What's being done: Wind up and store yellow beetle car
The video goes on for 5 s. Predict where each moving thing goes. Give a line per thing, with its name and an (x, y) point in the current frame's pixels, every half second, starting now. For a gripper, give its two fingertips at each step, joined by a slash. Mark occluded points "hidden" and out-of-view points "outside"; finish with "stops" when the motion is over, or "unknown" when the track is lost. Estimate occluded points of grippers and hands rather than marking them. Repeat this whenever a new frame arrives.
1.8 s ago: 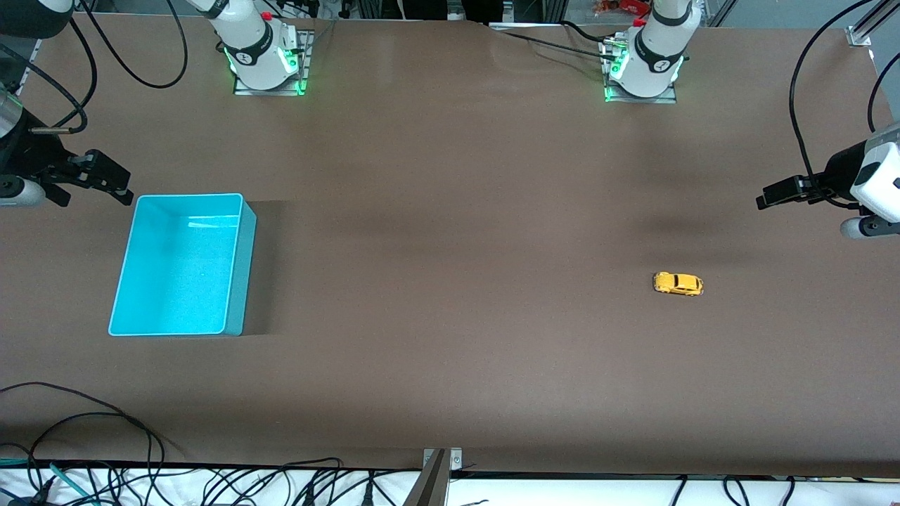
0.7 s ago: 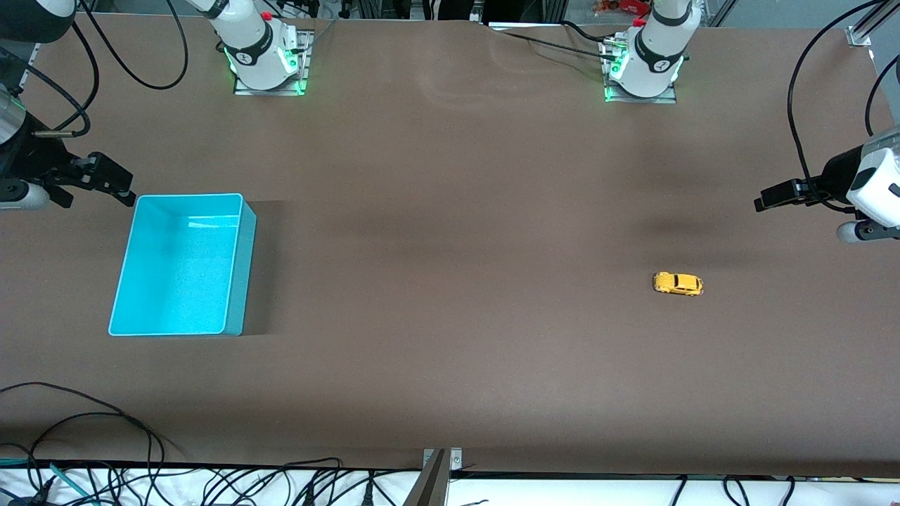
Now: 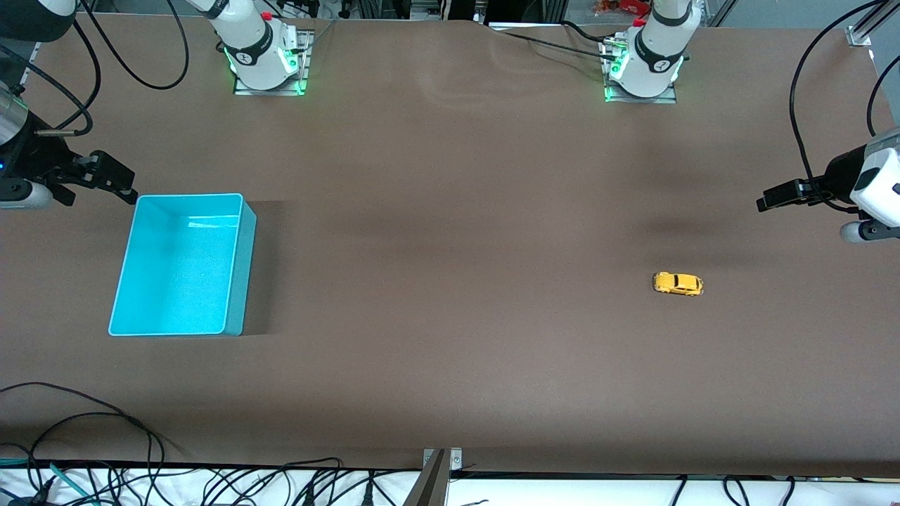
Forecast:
robot's left gripper: (760, 205)/(806, 200) (768, 205)/(817, 200) (768, 205)/(818, 200) (768, 205)/(817, 199) (768, 205)/(817, 199) (765, 222)/(802, 194) (747, 261)/(755, 218) (715, 271)/(714, 231) (696, 279)/(693, 242) (688, 294)/(683, 259) (681, 297)/(675, 262)

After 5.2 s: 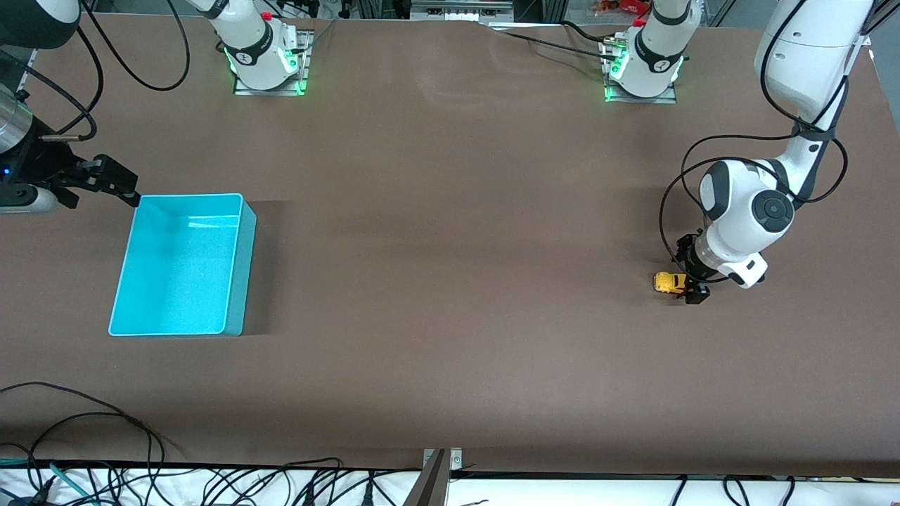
yellow beetle toy car: (678, 284) (674, 284) (657, 285) (649, 286) (661, 286) (674, 287) (687, 288) (690, 289) (693, 289) (696, 290) (674, 288)
robot's left gripper: (679, 297)/(674, 264) (675, 292)/(673, 275) (656, 296)/(653, 280) (639, 294)/(636, 277) (648, 295)/(645, 278) (671, 297)/(668, 280) (688, 299)/(685, 282) (693, 299)/(690, 282) stops

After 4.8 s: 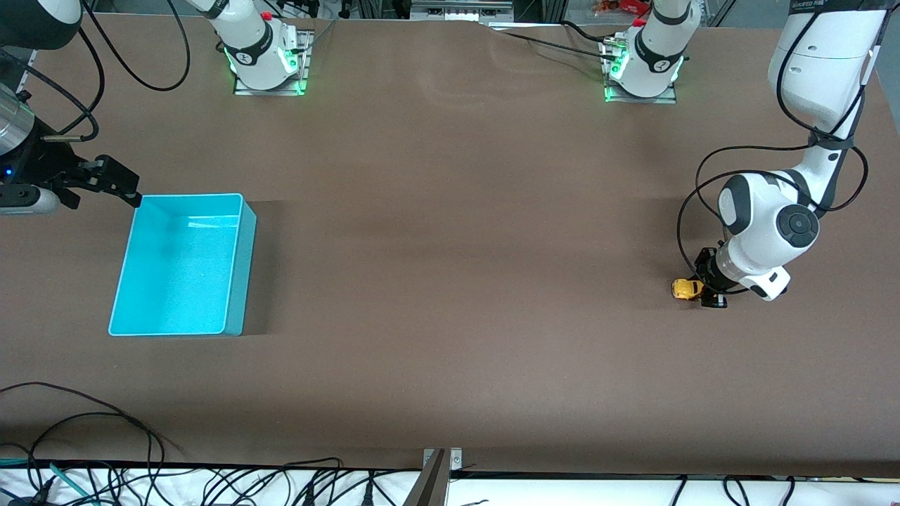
yellow beetle toy car: (696, 290) (644, 287) (591, 284) (539, 282) (372, 275) (296, 269) (284, 267) stops
robot's left gripper: (695, 300)/(692, 283) (707, 301)/(704, 284) (711, 308)/(705, 276) (711, 309)/(705, 274) (713, 309)/(706, 274) (719, 312)/(719, 276) (722, 305)/(737, 271) (725, 269)/(758, 243) (739, 259)/(781, 241) (748, 257)/(796, 244) (752, 252)/(801, 240)
robot's right gripper: (80, 203)/(136, 202) (80, 204)/(137, 202) (80, 204)/(137, 202) (80, 204)/(137, 202) (80, 204)/(137, 202) (83, 205)/(139, 204) (83, 206)/(139, 204) (101, 211)/(156, 208) (131, 219)/(186, 213) (153, 234)/(205, 226) (201, 273)/(248, 263)

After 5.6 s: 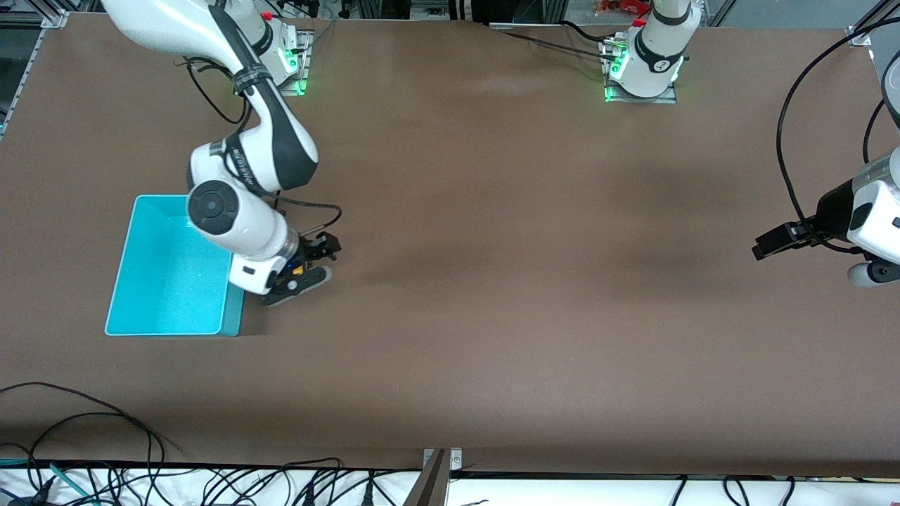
yellow beetle toy car: (284, 267) hidden (284, 267) (284, 267) (284, 267) (284, 267) (284, 263) (283, 264) (272, 252) (262, 239) (211, 236)
robot's left gripper: (757, 253)/(807, 241) (756, 253)/(805, 241) (760, 253)/(811, 242) (736, 248)/(789, 240) (744, 246)/(798, 237) stops
robot's right gripper: (292, 274)/(330, 256) (285, 282)/(311, 250) (275, 288)/(289, 251) (280, 288)/(288, 251) (280, 282)/(287, 247) (283, 279)/(291, 245) (286, 275)/(290, 254) (286, 274)/(289, 254) (281, 263)/(284, 243) (262, 249)/(266, 228) (213, 247)/(214, 226)

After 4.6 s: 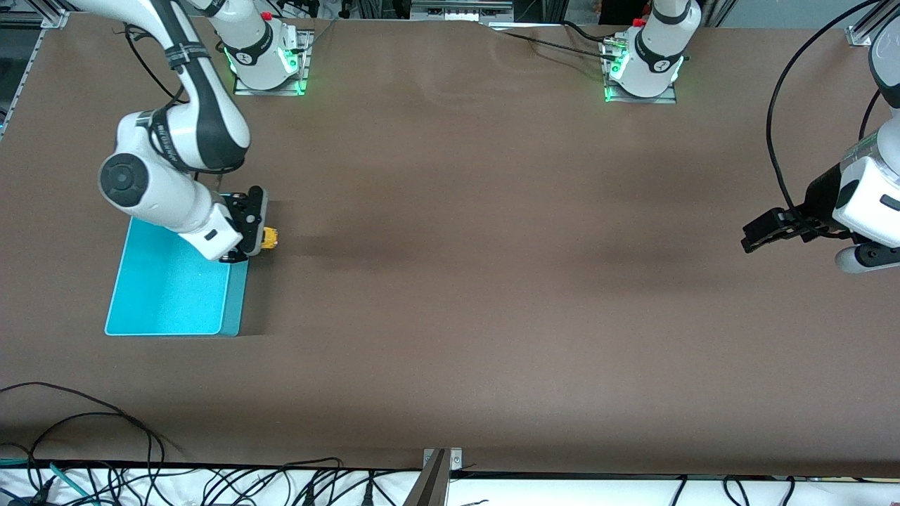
yellow beetle toy car: (253, 239) (207, 235) (190, 231) stops
robot's right gripper: (254, 249)/(257, 228) (206, 245)/(206, 224) (195, 241)/(192, 222) (190, 238)/(187, 219) (185, 251)/(180, 222) (169, 256)/(164, 217) (168, 258)/(174, 215) (145, 245)/(180, 213) (144, 192)/(192, 174) (86, 177)/(147, 164) (82, 175)/(143, 170)

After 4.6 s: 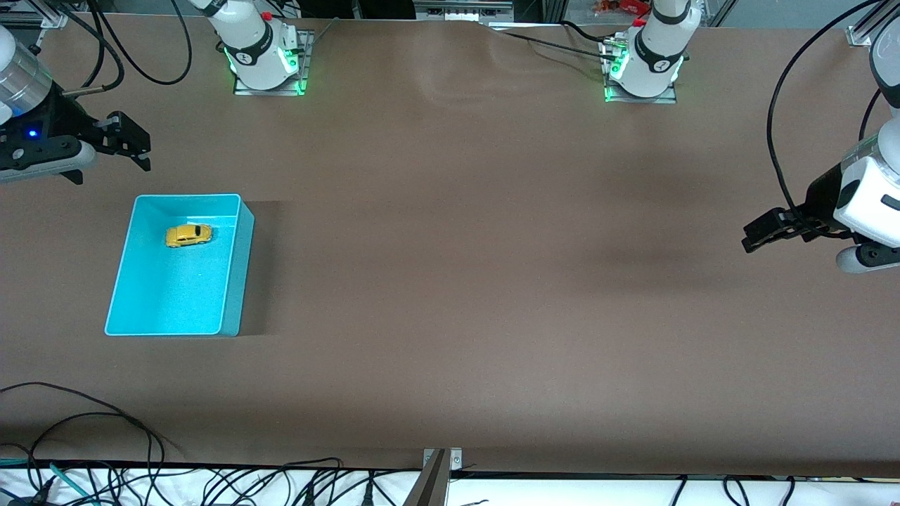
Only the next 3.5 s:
robot's right gripper: (84, 179)/(145, 166) (78, 176)/(139, 171) (61, 177)/(123, 174) (60, 175)/(123, 172) (71, 177)/(133, 174) (78, 180)/(136, 176) (89, 185)/(146, 181) (89, 186)/(146, 181)

